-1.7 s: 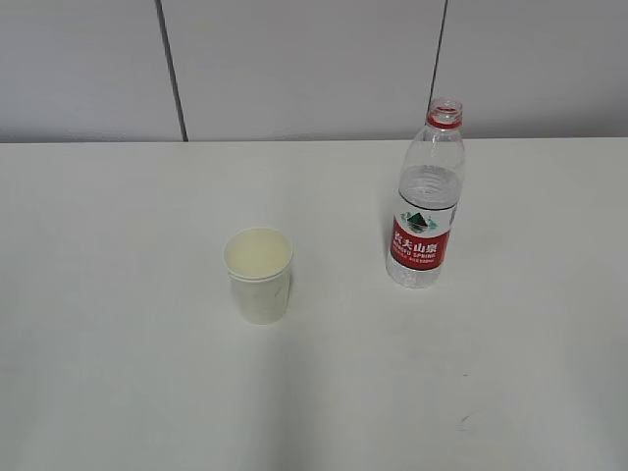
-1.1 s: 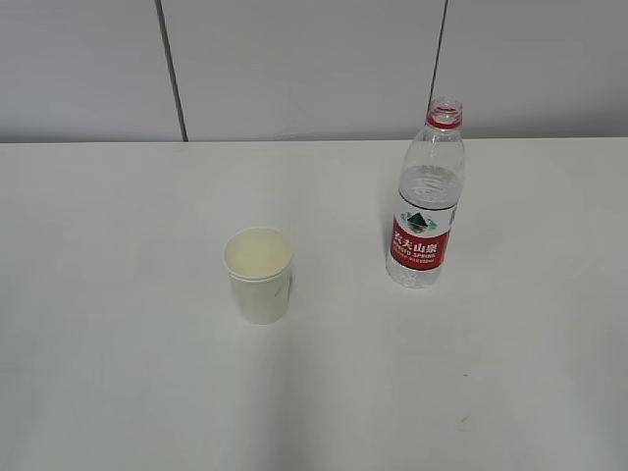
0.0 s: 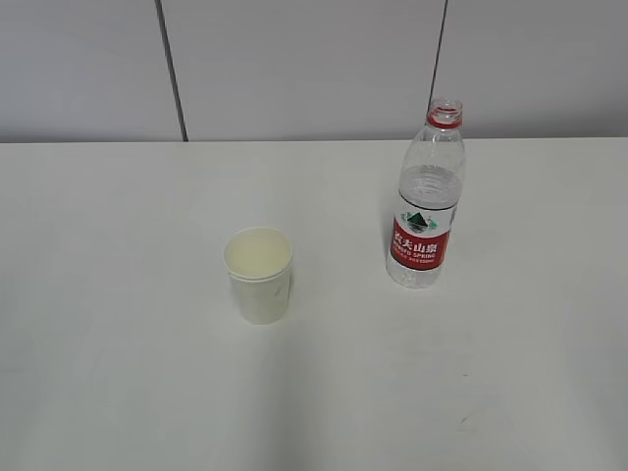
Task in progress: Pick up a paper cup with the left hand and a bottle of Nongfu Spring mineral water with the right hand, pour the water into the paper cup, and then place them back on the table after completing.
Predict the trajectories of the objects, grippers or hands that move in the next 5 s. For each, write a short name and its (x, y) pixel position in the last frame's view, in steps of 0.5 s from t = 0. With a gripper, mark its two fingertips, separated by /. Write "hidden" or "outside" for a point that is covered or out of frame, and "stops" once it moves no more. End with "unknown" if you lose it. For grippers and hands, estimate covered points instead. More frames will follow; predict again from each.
robot's left gripper: outside outside outside outside outside outside outside outside outside/(30, 191) (47, 233)/(89, 241) (132, 275)/(166, 288)
robot's right gripper: outside outside outside outside outside outside outside outside outside (606, 151)/outside (597, 154)/outside

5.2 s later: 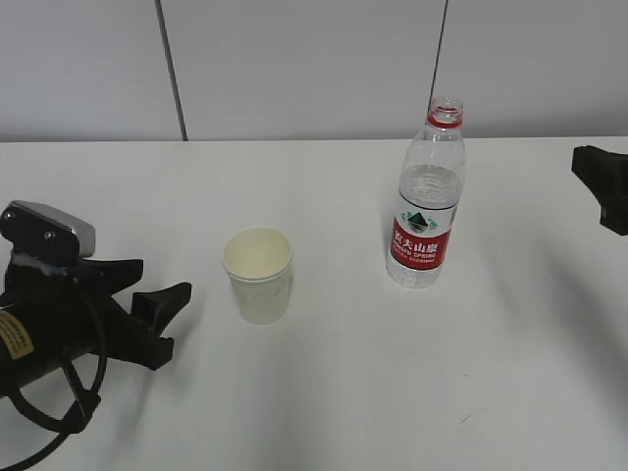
white paper cup: (259, 275) (259, 275) (259, 275) (259, 275) (263, 276) (260, 273) (269, 278) (268, 272) (266, 267) stops
robot's left gripper: (151, 277)/(183, 292) (176, 313)/(205, 332) (200, 279)/(235, 306) (246, 269)/(278, 298) (248, 265)/(281, 291) (251, 276)/(278, 297) (260, 281)/(285, 304) (256, 268)/(282, 292) stops
robot's right gripper: (597, 154)/outside (597, 154)/outside (597, 154)/outside (596, 154)/outside (596, 154)/outside (596, 154)/outside (542, 168)/(599, 148) (483, 212)/(529, 191) (457, 231)/(498, 212) (437, 237)/(473, 218) (417, 234)/(450, 213)

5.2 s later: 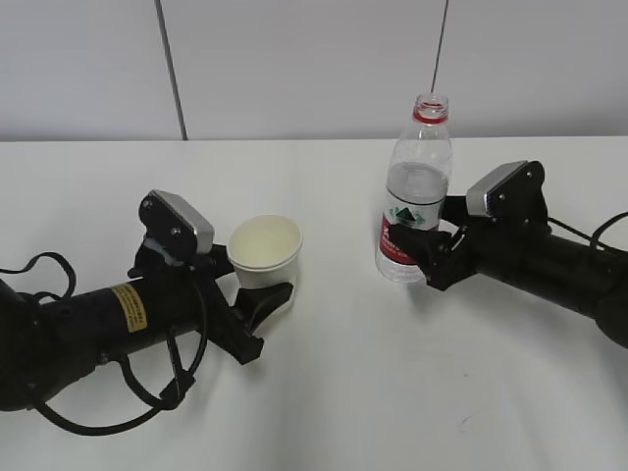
white paper cup: (266, 264) (266, 264) (270, 256) (289, 265) (296, 274) (300, 276) (313, 295) (322, 318) (328, 334) (329, 335) (331, 340)
clear water bottle with red label: (415, 194) (415, 189) (420, 176) (418, 155) (414, 154) (405, 133) (397, 142) (390, 159) (388, 165) stops
robot's left gripper: (256, 266)/(282, 289) (256, 266)/(281, 290) (256, 252)/(282, 275) (281, 268)/(306, 295) (286, 276)/(310, 305) (290, 274)/(312, 302) (300, 290)/(320, 320) (311, 317)/(326, 353) (313, 328)/(326, 367) (318, 335)/(330, 375) (320, 336)/(331, 377)
robot's right gripper: (409, 227)/(442, 204) (413, 219)/(437, 202) (421, 207)/(443, 191) (425, 186)/(445, 162) (426, 187)/(444, 157) (417, 164)/(435, 132) (415, 164)/(428, 127) (413, 168)/(421, 130) (412, 161)/(417, 123) stops

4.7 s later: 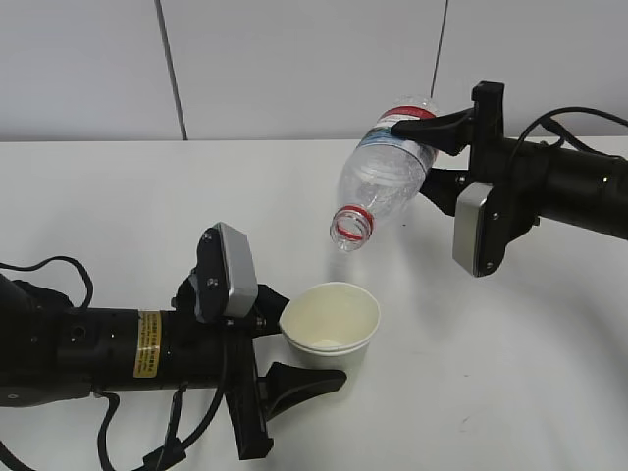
white paper cup: (330, 337) (332, 343) (333, 347) (333, 350) (334, 352) (335, 352) (333, 346) (323, 319) (294, 276) (250, 243) (234, 244)
clear water bottle with red label: (387, 169) (387, 171) (388, 172) (388, 172) (387, 171) (387, 171) (386, 169) (389, 151) (399, 121) (407, 128) (409, 149)
robot's left gripper: (319, 336)/(331, 376) (321, 341)/(332, 383) (322, 347)/(332, 390) (322, 351)/(331, 395) (323, 353)/(331, 397) (325, 352)/(333, 395) (324, 349)/(333, 391) (316, 320)/(331, 356) (287, 267)/(309, 293) (232, 232)/(257, 249) (227, 247)/(252, 262)
robot's right gripper: (413, 160)/(415, 125) (413, 158)/(414, 124) (413, 157)/(414, 124) (413, 157)/(414, 124) (413, 156)/(414, 123) (413, 156)/(414, 123) (413, 155)/(414, 122) (410, 157)/(417, 120) (409, 144)/(429, 115) (404, 169)/(424, 150) (409, 177)/(430, 160)

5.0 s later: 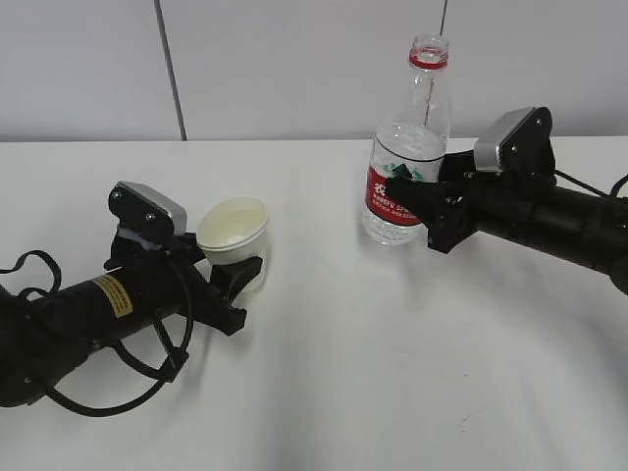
white paper cup: (234, 244) (227, 245) (228, 249) (229, 253) stops
clear water bottle with red label: (408, 147) (420, 175) (420, 191) (420, 207) (416, 210) stops
robot's left gripper: (228, 247)/(253, 263) (220, 249)/(246, 265) (219, 249)/(245, 264) (223, 258)/(248, 274) (213, 276)/(241, 294) (187, 295)/(219, 313) (118, 297)/(157, 311) (61, 288)/(103, 296) (64, 248)/(106, 255) (72, 220)/(113, 225) (53, 208)/(95, 213)
robot's right gripper: (408, 178)/(429, 161) (418, 206)/(440, 192) (420, 233)/(442, 217) (419, 237)/(440, 221) (415, 239)/(438, 221) (417, 270)/(455, 245) (465, 258)/(512, 241) (508, 230)/(559, 225) (513, 206)/(563, 203) (527, 200)/(577, 198) (540, 195)/(592, 193)

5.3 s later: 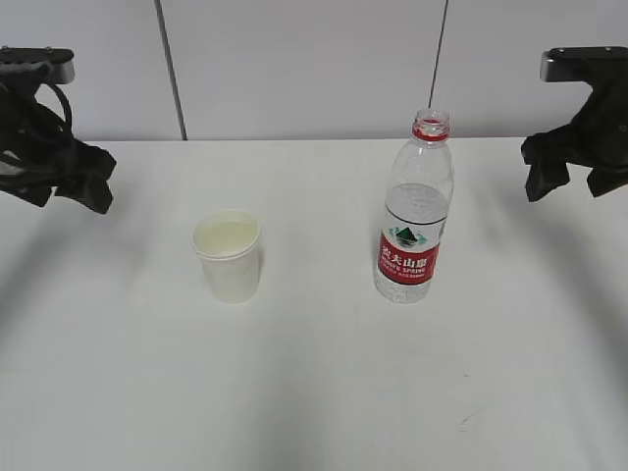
robot's left gripper: (42, 194)/(86, 198) outside/(26, 208) outside outside outside outside stops
robot's right gripper: (552, 194)/(605, 192) (560, 214)/(614, 209) (592, 212)/outside outside outside outside outside stops

